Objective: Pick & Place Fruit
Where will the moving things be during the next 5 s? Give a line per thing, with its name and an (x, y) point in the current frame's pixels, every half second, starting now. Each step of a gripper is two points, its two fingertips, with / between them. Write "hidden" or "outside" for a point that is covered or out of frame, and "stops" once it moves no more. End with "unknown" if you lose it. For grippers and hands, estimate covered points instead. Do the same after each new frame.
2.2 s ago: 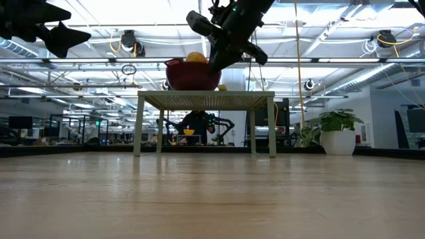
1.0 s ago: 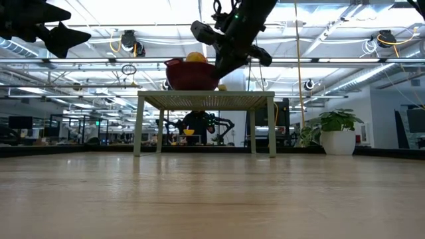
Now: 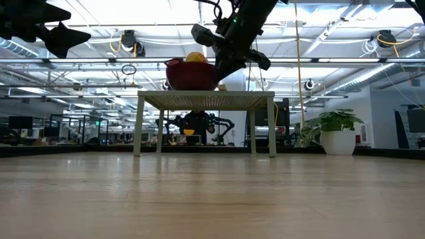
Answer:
yellow banana: (222, 90) (223, 90) (225, 91) (226, 91) (227, 91) (228, 91) (228, 91) (228, 91) (228, 91) (231, 91) (233, 91)
robot's right gripper: (215, 81)/(215, 81) (217, 84)/(217, 84) (220, 86)/(220, 86) (222, 87)/(222, 87) (227, 80)/(227, 80) (221, 79)/(221, 79) (221, 79)/(221, 79) (222, 81)/(222, 81) (222, 83)/(222, 83) (224, 84)/(224, 84) (227, 85)/(227, 85)

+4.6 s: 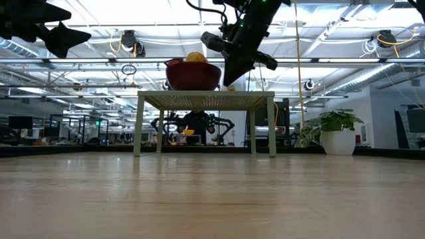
robot's right gripper: (225, 85)/(225, 85) (225, 84)/(225, 84) (225, 82)/(225, 82) (232, 85)/(232, 85) (235, 87)/(235, 87) (237, 86)/(237, 86) (249, 70)/(249, 70) (264, 21)/(264, 21) (274, 18)/(274, 18) (276, 25)/(276, 25) (305, 20)/(305, 20)

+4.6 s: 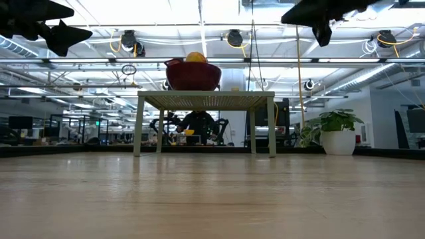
robot's left gripper: (92, 33)/(73, 12) (92, 33)/(73, 12) (89, 28)/(65, 6) (90, 33)/(65, 13) (97, 53)/(72, 36) (95, 52)/(66, 34) (96, 48)/(67, 30) stops
robot's right gripper: (279, 22)/(279, 22) (311, 18)/(311, 18) (330, 29)/(330, 29) (337, 43)/(337, 43) (338, 49)/(338, 49) (334, 74)/(334, 74) (334, 78)/(334, 78) stops

